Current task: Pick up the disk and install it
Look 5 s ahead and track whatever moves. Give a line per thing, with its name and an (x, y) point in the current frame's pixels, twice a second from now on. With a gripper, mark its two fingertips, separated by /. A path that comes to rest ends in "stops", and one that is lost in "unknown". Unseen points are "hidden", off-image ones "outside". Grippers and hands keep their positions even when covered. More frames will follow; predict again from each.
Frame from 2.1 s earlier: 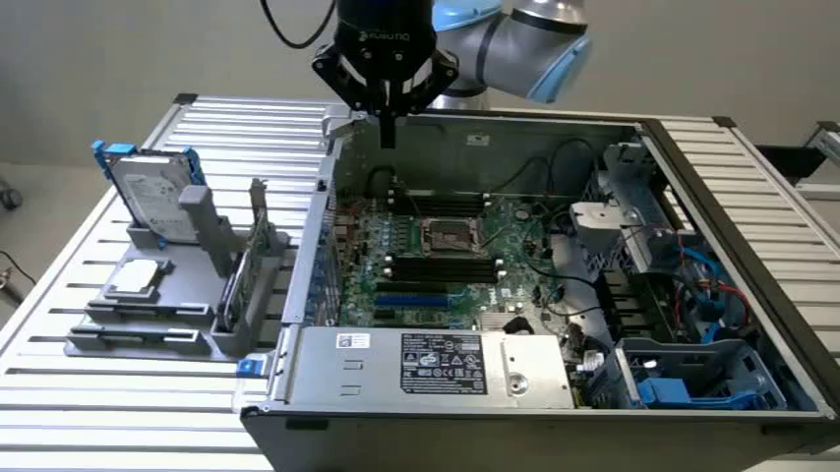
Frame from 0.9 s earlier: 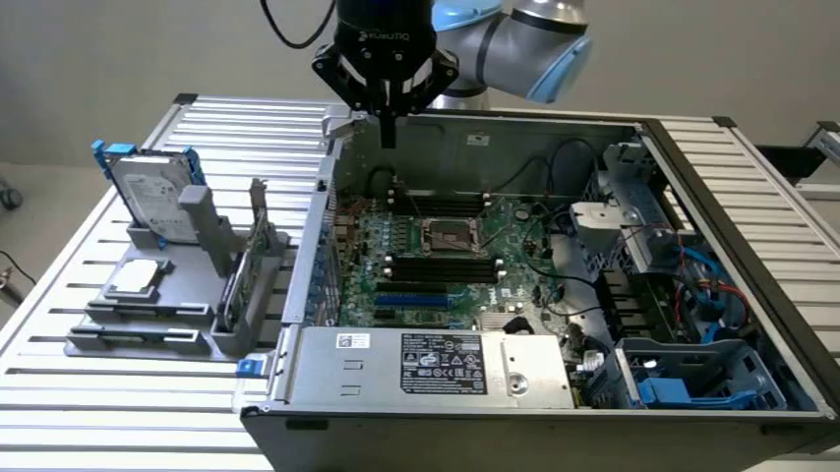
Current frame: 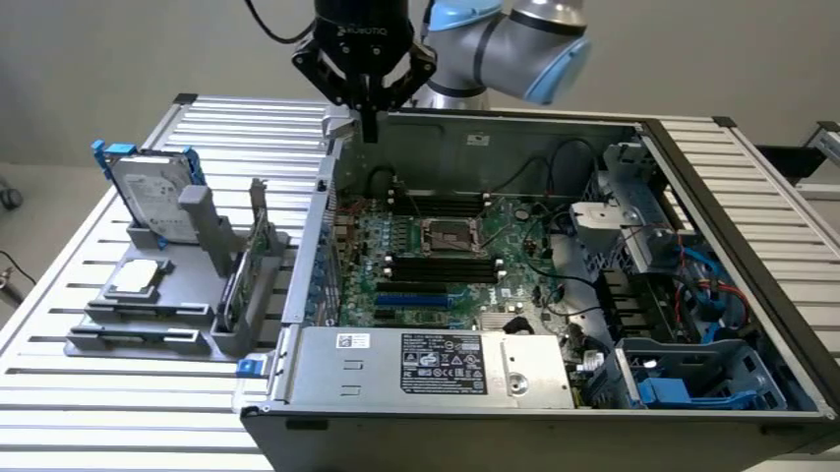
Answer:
gripper: (372, 143)/(372, 143) (355, 137)/(354, 136) (334, 132)/(334, 132) (314, 129)/(313, 129) (293, 126)/(292, 126) (273, 123)/(272, 123) (252, 120)/(252, 120) (232, 118)/(232, 118) (213, 115)/(212, 115) (193, 112)/(193, 112) (174, 109)/(174, 109)

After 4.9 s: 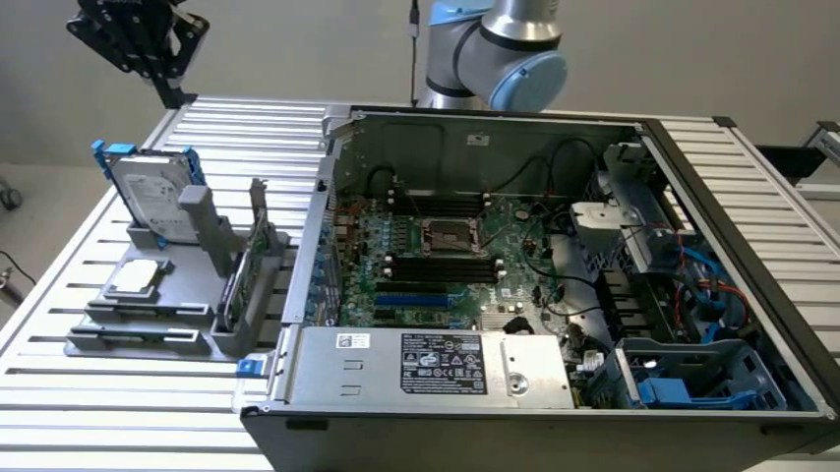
gripper: (178, 110)/(177, 110) (160, 106)/(160, 106) (145, 104)/(145, 104) (131, 102)/(131, 102) (122, 101)/(122, 101) (115, 100)/(114, 100) stops

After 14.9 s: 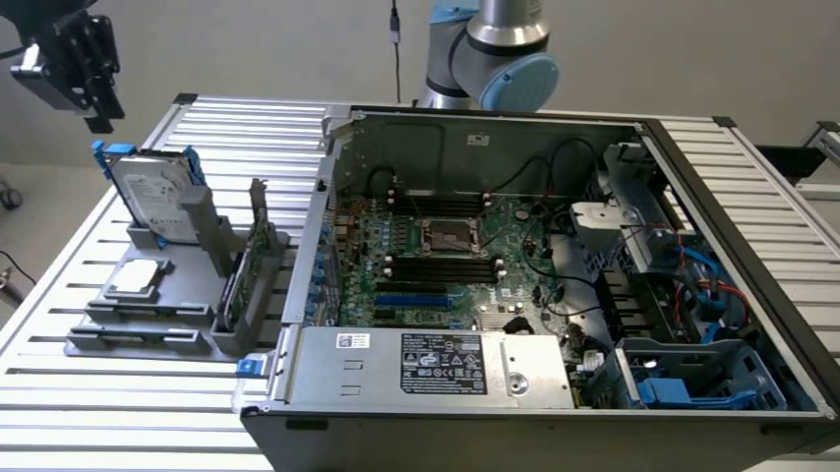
gripper: (118, 123)/(109, 136) (122, 121)/(106, 144) (125, 128)/(110, 150) (128, 135)/(113, 157) (131, 141)/(116, 164) (134, 147)/(119, 170) (137, 153)/(123, 176) (140, 159)/(126, 182) (143, 164)/(129, 187) stops

